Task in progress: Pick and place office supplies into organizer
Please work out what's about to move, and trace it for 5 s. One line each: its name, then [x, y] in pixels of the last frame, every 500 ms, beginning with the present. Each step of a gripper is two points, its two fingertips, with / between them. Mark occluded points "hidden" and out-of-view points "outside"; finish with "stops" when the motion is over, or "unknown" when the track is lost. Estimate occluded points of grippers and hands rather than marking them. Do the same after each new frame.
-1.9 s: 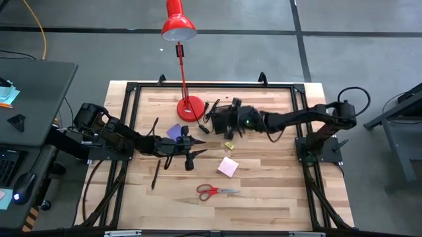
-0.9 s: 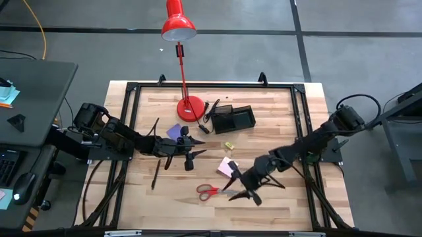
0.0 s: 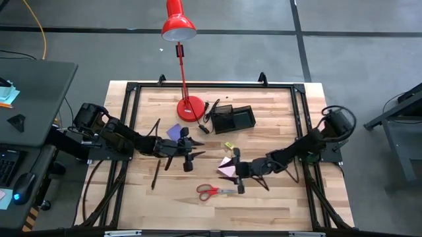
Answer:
red-handled scissors: [214, 192] [214, 192] [214, 192] [214, 192] [214, 192] [214, 192] [214, 192] [214, 191] [212, 190] [212, 187] [213, 183]
robot's right gripper: [218, 177]/[218, 168] [208, 186]/[207, 177] [203, 194]/[203, 186] [205, 195]/[203, 188] [204, 194]/[203, 187] [205, 196]/[204, 189] [206, 194]/[205, 187] [205, 190]/[205, 190] [203, 189]/[203, 189] [203, 187]/[203, 186] [205, 183]/[205, 183]

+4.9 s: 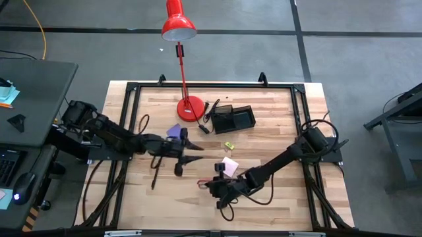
red-handled scissors: [212, 184] [215, 178] [214, 178] [213, 177] [212, 175] [211, 173] [211, 172] [211, 166] [208, 160] [205, 159] [202, 159]
robot's left gripper: [204, 150]/[203, 157] [179, 149]/[178, 156] [179, 149]/[178, 156] [180, 149]/[178, 157] [180, 149]/[178, 157] [179, 149]/[178, 156] [180, 150]/[179, 157] [182, 149]/[181, 156] [193, 156]/[192, 163] stops
robot's right gripper: [205, 184]/[205, 184] [205, 181]/[205, 180] [206, 181]/[206, 175] [205, 178]/[205, 173] [207, 176]/[207, 172] [203, 172]/[203, 172] [203, 172]/[203, 172] [206, 162]/[206, 162] [203, 156]/[203, 156] [200, 158]/[200, 158] [197, 157]/[197, 157]

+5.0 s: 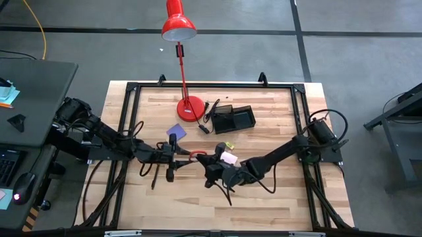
red-handled scissors: [202, 159] [200, 157] [204, 148] [210, 130] [213, 121] [215, 114] stops
robot's left gripper: [194, 154]/[194, 160] [194, 155]/[194, 157] [194, 153]/[194, 154] [200, 133]/[201, 134] [205, 106]/[206, 107] [208, 110]/[208, 111] [210, 110]/[211, 113] [214, 113]/[214, 120] [208, 137]/[208, 145] [194, 156]/[194, 164] [190, 169]/[188, 176]
robot's right gripper: [197, 157]/[197, 157] [197, 155]/[197, 155] [203, 163]/[206, 157] [225, 167]/[229, 163] [230, 169]/[235, 164] [231, 166]/[236, 161] [230, 164]/[234, 159] [229, 165]/[234, 160] [231, 166]/[236, 160] [227, 171]/[230, 166] [220, 169]/[224, 160]

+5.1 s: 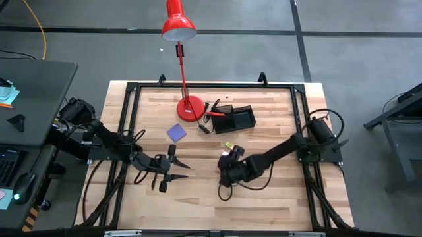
robot's right gripper: [220, 168]/[224, 158] [226, 172]/[230, 156] [214, 193]/[213, 174] [225, 182]/[223, 164] [228, 171]/[229, 155] [228, 161]/[235, 148] [222, 165]/[229, 151] [224, 167]/[231, 153] [225, 168]/[231, 154] [224, 168]/[228, 157] [221, 163]/[225, 153]

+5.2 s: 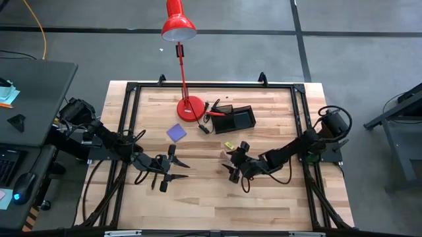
pink sticky note pad: [228, 159] [228, 159] [232, 158] [242, 144] [244, 125] [243, 118] [243, 117] [243, 118] hidden [243, 120] [243, 120]
robot's right gripper: [222, 164]/[225, 153] [223, 162]/[226, 156] [228, 158]/[228, 157] [240, 139]/[240, 139] [247, 119]/[247, 119] [246, 114]/[246, 114] [246, 114]/[246, 113] [242, 117]/[246, 112] [237, 119]/[243, 112] [221, 142]/[227, 133] [199, 148]/[207, 135]

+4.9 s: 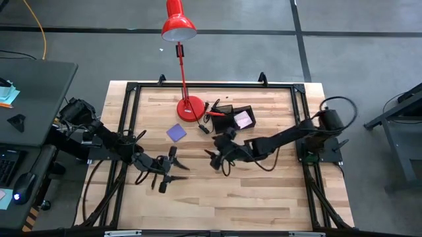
robot's left gripper: [189, 171]/[188, 178] [171, 179]/[169, 187] [167, 161]/[166, 169] [172, 155]/[172, 163] [181, 157]/[180, 165] [188, 156]/[185, 163] [189, 153]/[186, 160] [189, 152]/[187, 159] [188, 134]/[188, 141] [187, 141]/[185, 148] [184, 133]/[183, 139]
robot's right gripper: [204, 149]/[211, 138] [194, 145]/[202, 131] [193, 142]/[202, 128] [200, 176]/[200, 158] [224, 182]/[217, 166] [236, 171]/[232, 157] [257, 173]/[245, 158] [257, 163]/[248, 147] [259, 159]/[251, 144] [255, 162]/[250, 147] [256, 164]/[252, 149]

